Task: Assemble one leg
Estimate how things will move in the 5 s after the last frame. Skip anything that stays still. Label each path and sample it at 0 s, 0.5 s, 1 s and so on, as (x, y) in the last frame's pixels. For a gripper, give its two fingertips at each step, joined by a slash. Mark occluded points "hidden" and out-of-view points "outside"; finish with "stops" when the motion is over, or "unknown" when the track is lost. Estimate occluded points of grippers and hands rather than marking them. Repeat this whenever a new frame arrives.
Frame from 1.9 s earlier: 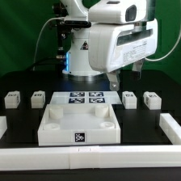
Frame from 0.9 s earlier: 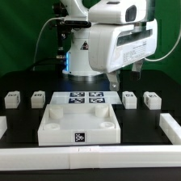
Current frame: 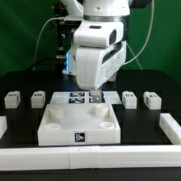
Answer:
white square tabletop: (79, 124) (79, 124) (79, 124) (79, 124) (80, 124) (80, 124) (81, 123) (81, 124) (95, 127) (112, 131) (132, 135)
gripper: (99, 100)/(109, 90) (99, 101)/(102, 89) (97, 101)/(98, 88) (89, 104)/(86, 90) (83, 111)/(80, 96) (86, 113)/(84, 100) (85, 108)/(84, 105) (85, 107)/(84, 106) (95, 109)/(95, 108) (117, 113)/(117, 112) (130, 115)/(129, 114)

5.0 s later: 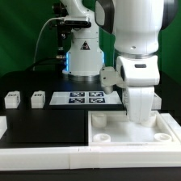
gripper: (130, 115)/(129, 114) (129, 116)/(129, 114) (131, 123)/(127, 108) (128, 110)/(125, 96) (124, 90)/(122, 79) (119, 90)/(127, 80) (120, 89)/(143, 84) (137, 90)/(161, 88) (140, 92)/(164, 89) (146, 94)/(170, 91) (144, 92)/(167, 89)

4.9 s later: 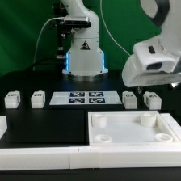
white table leg with tags: (153, 100) (153, 100) (153, 100) (153, 100) (153, 100) (153, 100) (153, 101) (152, 93) (151, 81) (153, 82) (154, 84)
gripper: (144, 92)/(167, 90) (145, 95)/(168, 92) (145, 97)/(167, 95) (143, 98)/(165, 96) (144, 101)/(166, 99) (143, 102)/(165, 100) (149, 102)/(159, 101) (149, 94)/(160, 93) (147, 77)/(157, 76) (151, 81)/(161, 79) (149, 78)/(160, 77)

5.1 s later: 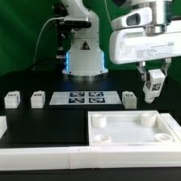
white table leg with tags: (154, 85) (152, 84) (150, 83) (153, 85) (152, 89) (152, 96) (157, 102) (165, 108) (166, 111) (167, 115) (166, 120)
gripper: (149, 79)/(160, 78) (147, 76)/(158, 75) (145, 77)/(156, 75) (148, 77)/(160, 75) (150, 78)/(162, 77) (149, 89)/(162, 88) (149, 93)/(162, 92) (155, 98)/(169, 97) (158, 101)/(171, 99) (159, 104)/(172, 102) (159, 110)/(171, 108)

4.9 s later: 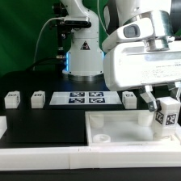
gripper: (159, 109)/(171, 107) (159, 111)/(172, 109) (152, 110)/(178, 107) (151, 108)/(179, 104) (147, 102)/(176, 97) (153, 104)/(179, 96) (150, 108)/(177, 99) (150, 108)/(178, 98) (148, 109)/(179, 100) (153, 111)/(178, 104) (158, 110)/(171, 106)

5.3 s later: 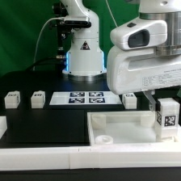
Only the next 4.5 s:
gripper: (158, 110)/(173, 106) (159, 108)/(176, 109) (162, 107)/(176, 111) (162, 106)/(178, 112) (149, 108)/outside (150, 113)/outside (153, 116)/(176, 104) (159, 113)/(170, 107) (158, 112)/(173, 109) (158, 110)/(175, 111)

